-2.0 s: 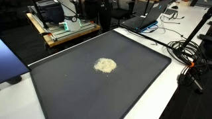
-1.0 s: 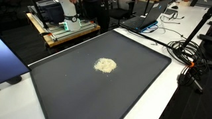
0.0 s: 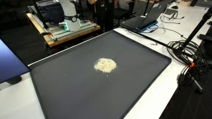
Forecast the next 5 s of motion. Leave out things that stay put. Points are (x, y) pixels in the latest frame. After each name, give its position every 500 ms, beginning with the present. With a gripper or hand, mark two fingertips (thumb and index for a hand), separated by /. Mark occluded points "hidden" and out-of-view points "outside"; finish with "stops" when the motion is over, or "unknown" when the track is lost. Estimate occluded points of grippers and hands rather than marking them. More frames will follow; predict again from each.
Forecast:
hand on the left: (95, 1)/(92, 4) outside outside (92, 2)/(90, 3) (94, 2)/(93, 4) (101, 2)/(100, 5) (107, 3)/(107, 6) (109, 5)/(109, 9) (105, 7)/(105, 13) outside outside
hand on the right: outside (121, 3)/(123, 4) (116, 4)/(117, 7) (114, 4)/(113, 6) outside outside outside outside outside outside outside
gripper: (105, 9)/(110, 3) (105, 9)/(110, 3) (105, 9)/(110, 3) (109, 10)/(115, 5) (110, 21)/(117, 20) (110, 28)/(117, 27) (112, 38)/(119, 37) (113, 44)/(121, 44) (115, 47)/(123, 45) (111, 49)/(120, 44) (110, 50)/(119, 45)

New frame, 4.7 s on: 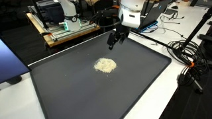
gripper: (110, 49)/(120, 44) (108, 51)/(117, 46) (106, 58)/(116, 53) (100, 63)/(112, 56) (95, 66)/(107, 58) (90, 68)/(101, 58) (86, 64)/(97, 56) (83, 61)/(94, 54) (83, 52)/(95, 46) (88, 47)/(98, 43) (87, 44)/(96, 41)

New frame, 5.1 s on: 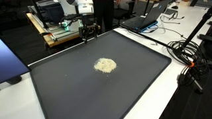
gripper: (87, 44)/(96, 40) (93, 39)/(99, 38) (101, 36)/(104, 36) (109, 36)/(109, 37) (116, 38)/(114, 40) (120, 41)/(118, 41) (119, 43)/(120, 41) (117, 48)/(121, 42) (110, 54)/(116, 46) (110, 59)/(116, 50) (104, 53)/(110, 45)

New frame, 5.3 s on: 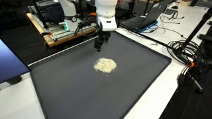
gripper: (99, 51)/(105, 44) (96, 56)/(103, 48) (96, 59)/(103, 51) (97, 60)/(104, 52) (97, 64)/(104, 56) (96, 68)/(102, 60) (96, 70)/(101, 64) (97, 69)/(98, 67) (96, 69)/(97, 68) (96, 69)/(97, 68) (96, 70)/(99, 66)

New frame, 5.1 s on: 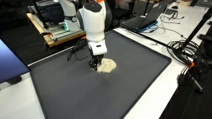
gripper: (96, 70)/(99, 65) (96, 66)/(102, 58) (100, 59)/(104, 53) (105, 53)/(106, 49) (107, 49)/(106, 46) (113, 46)/(110, 43) (117, 52)/(114, 46) (119, 57)/(118, 48) (116, 61)/(117, 51) (110, 67)/(114, 54) (103, 71)/(108, 57)

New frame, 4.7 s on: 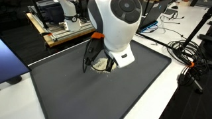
gripper: (108, 68)/(112, 55) (101, 72)/(105, 57) (97, 75)/(100, 61) (94, 76)/(97, 62) (93, 69)/(95, 55) (89, 62)/(94, 50) (86, 59)/(93, 49) (91, 52)/(95, 46) (97, 47)/(97, 44) (102, 43)/(98, 42) (105, 41)/(100, 42)

